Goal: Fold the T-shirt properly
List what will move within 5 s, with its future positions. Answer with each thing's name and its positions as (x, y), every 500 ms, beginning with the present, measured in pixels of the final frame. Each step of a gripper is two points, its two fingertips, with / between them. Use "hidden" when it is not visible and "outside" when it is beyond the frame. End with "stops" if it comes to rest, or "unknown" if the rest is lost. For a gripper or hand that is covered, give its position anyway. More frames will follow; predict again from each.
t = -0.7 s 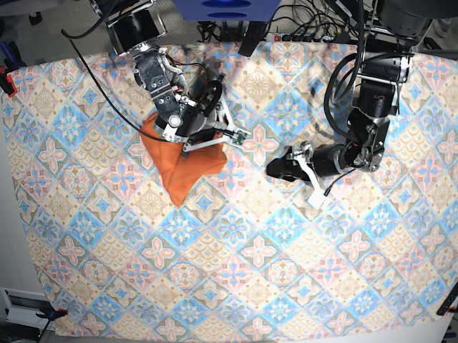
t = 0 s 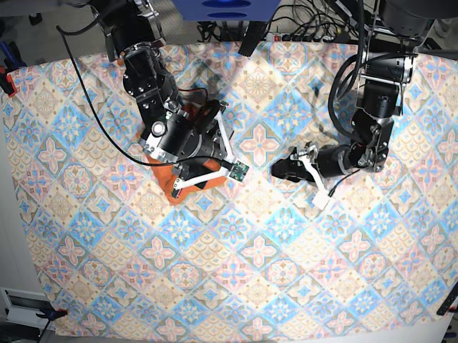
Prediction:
robot's left gripper: (290, 165)/(278, 161) (300, 163)/(288, 159) (311, 161)/(298, 156) (337, 186)/(322, 178) (357, 148)/(341, 138) (352, 112)/(335, 100) (346, 64)/(330, 53) (349, 40)/(337, 30) (313, 1)/outside (284, 38)/(276, 37) (292, 33)/(283, 31)
robot's right gripper: (213, 147)/(203, 164) (186, 159)/(183, 162) (197, 142)/(194, 144) (144, 176)/(141, 178) (76, 116)/(73, 115) (37, 41)/(33, 41) outside outside outside (169, 13)/(167, 12) (166, 39)/(163, 38)

